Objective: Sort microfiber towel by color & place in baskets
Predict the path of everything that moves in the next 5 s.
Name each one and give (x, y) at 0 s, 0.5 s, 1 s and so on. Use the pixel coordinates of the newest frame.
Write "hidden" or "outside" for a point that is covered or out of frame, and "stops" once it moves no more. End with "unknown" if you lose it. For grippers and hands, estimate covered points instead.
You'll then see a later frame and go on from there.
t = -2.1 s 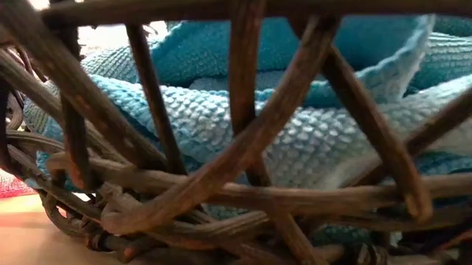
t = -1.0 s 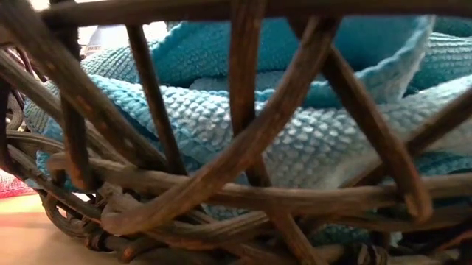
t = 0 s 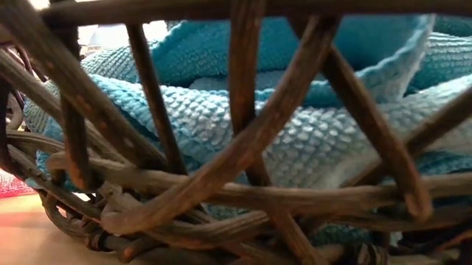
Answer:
red microfiber towel: (16, 183) (16, 184) (16, 184) (16, 185) hidden hidden hidden (156, 29) hidden hidden hidden

